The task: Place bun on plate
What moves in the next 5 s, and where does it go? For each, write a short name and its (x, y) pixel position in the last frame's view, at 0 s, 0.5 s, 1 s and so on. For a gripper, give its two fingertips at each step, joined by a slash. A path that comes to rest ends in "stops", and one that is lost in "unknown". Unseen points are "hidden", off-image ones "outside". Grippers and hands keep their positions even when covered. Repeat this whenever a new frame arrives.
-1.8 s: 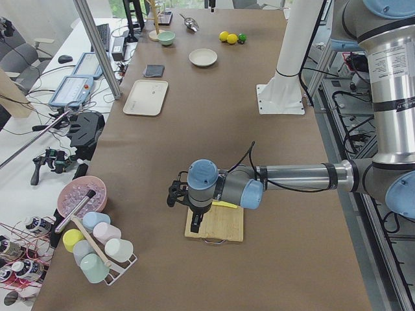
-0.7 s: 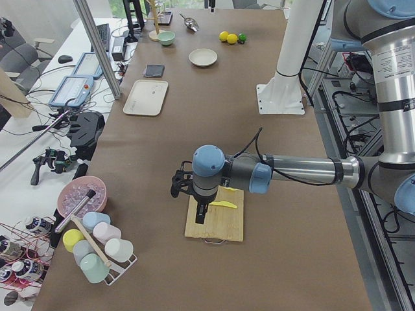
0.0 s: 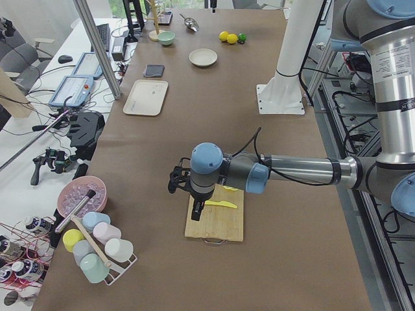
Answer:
cream round plate: (203, 57) (203, 57) (203, 57) (203, 57) (203, 57) (203, 57) (204, 58) (206, 64) (210, 75) (212, 84) (211, 91)
robot's left gripper: (197, 216)/(203, 195) (196, 217)/(202, 195) (196, 218)/(202, 196) (195, 217)/(201, 195) (194, 217)/(201, 195) (194, 216)/(201, 195) (194, 216)/(201, 194) (194, 217)/(201, 195) (192, 210)/(197, 188) (194, 191)/(197, 172) (201, 183)/(202, 166)
robot's right gripper: (215, 14)/(213, 9) (214, 15)/(212, 10) (215, 20)/(212, 16) (209, 36)/(207, 32) (206, 50)/(205, 45) (206, 55)/(205, 51) (205, 55)/(205, 54) (205, 54)/(205, 54) (209, 66)/(209, 66) (216, 80)/(216, 80) (214, 86)/(215, 85)

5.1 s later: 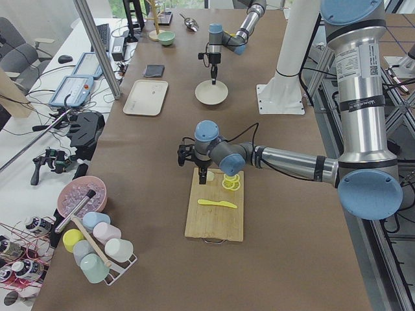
small pale bun: (208, 176) (208, 176) (208, 176) (209, 176) (209, 177) (203, 155) (195, 126) (201, 110) (207, 95) (209, 93) (211, 94)
robot's left gripper: (202, 182)/(203, 165) (203, 181)/(203, 166) (203, 184)/(203, 170) (205, 183)/(205, 175) (208, 182)/(208, 177) (205, 165)/(205, 164) (193, 125)/(193, 123) (200, 100)/(200, 98) (206, 94)/(205, 92) (210, 97)/(210, 94) (212, 98)/(211, 93)
robot's right gripper: (214, 86)/(214, 86) (214, 86)/(214, 86) (210, 84)/(212, 83) (207, 82)/(210, 80) (207, 80)/(209, 79) (200, 66)/(204, 65) (195, 47)/(198, 47) (199, 36)/(200, 34) (199, 28)/(199, 24) (201, 25)/(201, 20) (202, 25)/(201, 20)

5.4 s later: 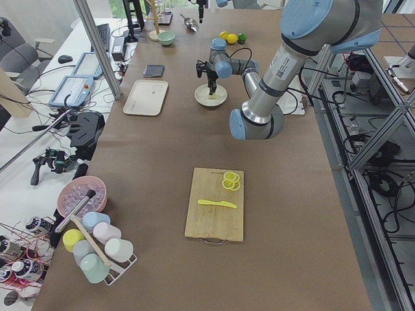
robot's left gripper: (210, 96)/(208, 88) (189, 107)/(191, 96) (159, 139)/(167, 126) (156, 191)/(168, 172) (169, 218)/(181, 197) (169, 218)/(181, 197) (169, 216)/(181, 195) (169, 216)/(180, 195) (164, 224)/(176, 203) stops
robot's right gripper: (202, 24)/(201, 20) (202, 21)/(201, 17) (202, 14)/(200, 9) (201, 13)/(199, 8) (202, 12)/(200, 7) stops

